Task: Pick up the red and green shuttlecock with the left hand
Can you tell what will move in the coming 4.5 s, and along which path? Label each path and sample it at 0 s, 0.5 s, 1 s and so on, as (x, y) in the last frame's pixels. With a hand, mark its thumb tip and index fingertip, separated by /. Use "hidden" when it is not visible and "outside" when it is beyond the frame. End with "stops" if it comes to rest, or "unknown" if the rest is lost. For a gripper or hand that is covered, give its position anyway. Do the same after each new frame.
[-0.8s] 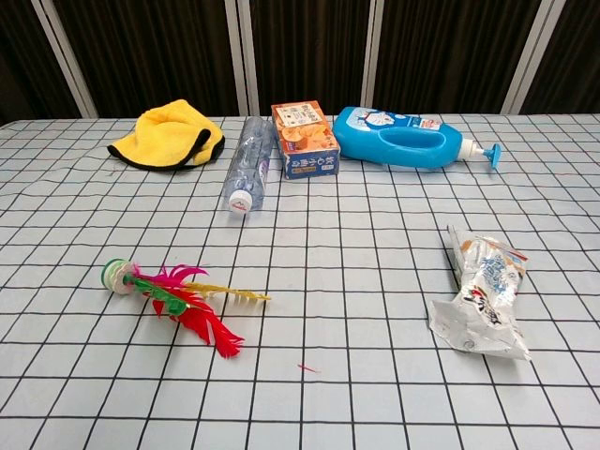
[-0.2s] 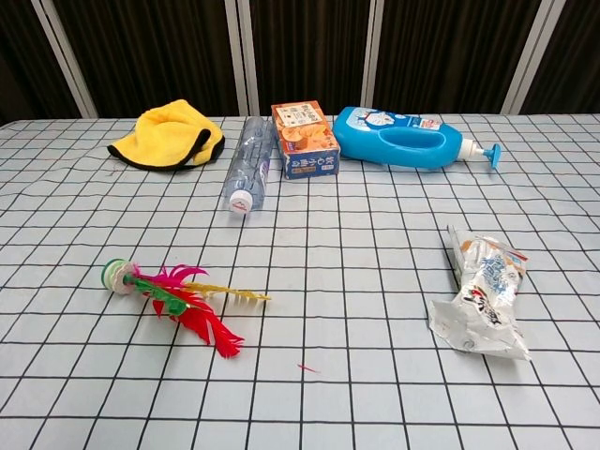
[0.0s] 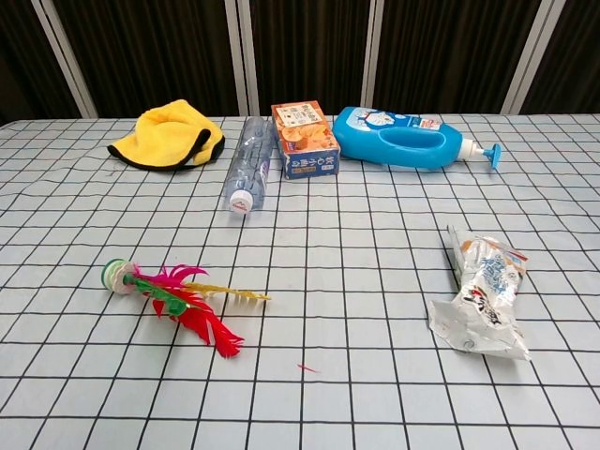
red and green feather shuttlecock: (176, 298) (176, 298) (176, 298) (176, 298) (175, 297) (166, 272) (150, 227) (110, 228) (133, 216) (118, 223)
left robot hand: outside (26, 295)/(72, 244) (159, 320)/(185, 291) (184, 320)/(197, 304) (180, 308)/(186, 300) (164, 257)/(166, 253) (125, 204)/(127, 201) (90, 195)/(97, 187) (96, 201)/(98, 197) (82, 223)/(122, 161)

